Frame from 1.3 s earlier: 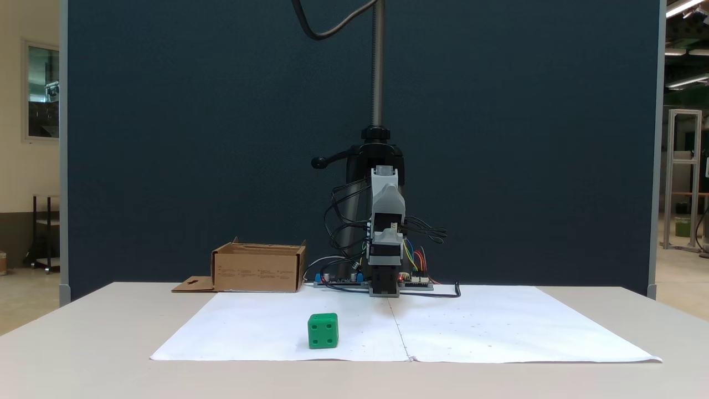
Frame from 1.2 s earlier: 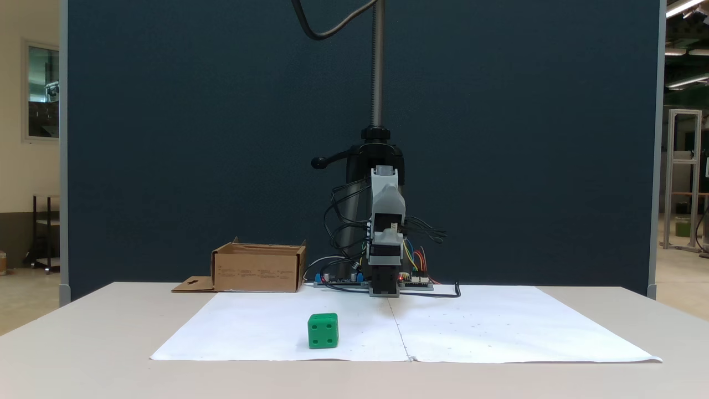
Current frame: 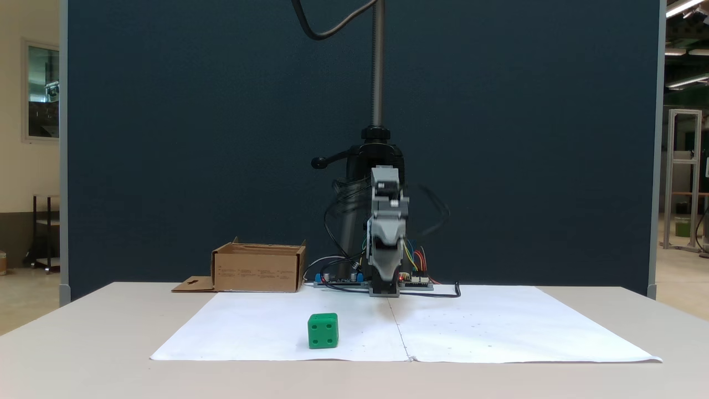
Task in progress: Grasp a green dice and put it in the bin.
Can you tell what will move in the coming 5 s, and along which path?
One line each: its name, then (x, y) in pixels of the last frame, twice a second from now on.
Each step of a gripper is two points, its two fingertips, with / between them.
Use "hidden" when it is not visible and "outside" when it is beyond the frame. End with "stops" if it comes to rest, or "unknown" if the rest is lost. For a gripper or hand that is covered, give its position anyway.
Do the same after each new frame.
green dice: (323, 330) (323, 330) (323, 330) (323, 330) (323, 330) (323, 330) (323, 330) (323, 330) (323, 330) (321, 329) (290, 255)
gripper: (394, 192)/(396, 227) (367, 176)/(372, 208) (298, 188)/(313, 218) (281, 232)/(306, 255) (267, 250)/(300, 271) (278, 278)/(310, 295) (284, 300)/(316, 314) (274, 318)/(308, 331) (269, 329)/(302, 341) (279, 337)/(297, 343) (236, 228)/(251, 243)

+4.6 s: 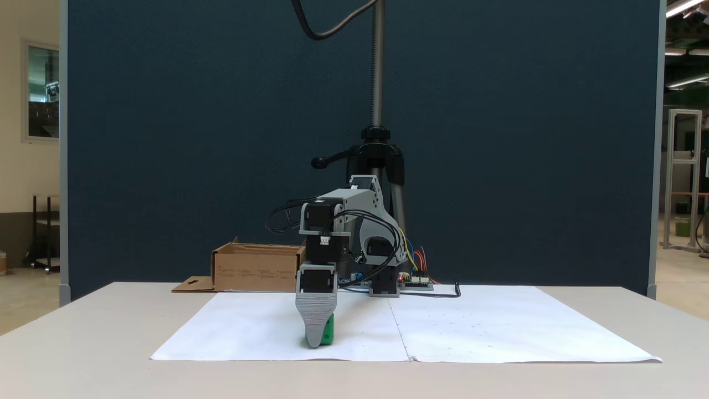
green dice: (320, 329) (279, 233) (239, 204) (241, 212) (259, 229) hidden hidden hidden hidden hidden hidden
gripper: (277, 336)/(295, 343) (222, 197)/(236, 213) (187, 173)/(198, 187) (199, 190)/(208, 201) (220, 220)/(229, 228) (221, 243)/(242, 253) (183, 165)/(199, 191) (210, 94)/(216, 131) (337, 137)/(340, 178) (395, 205)/(392, 240) (395, 234)/(394, 268)

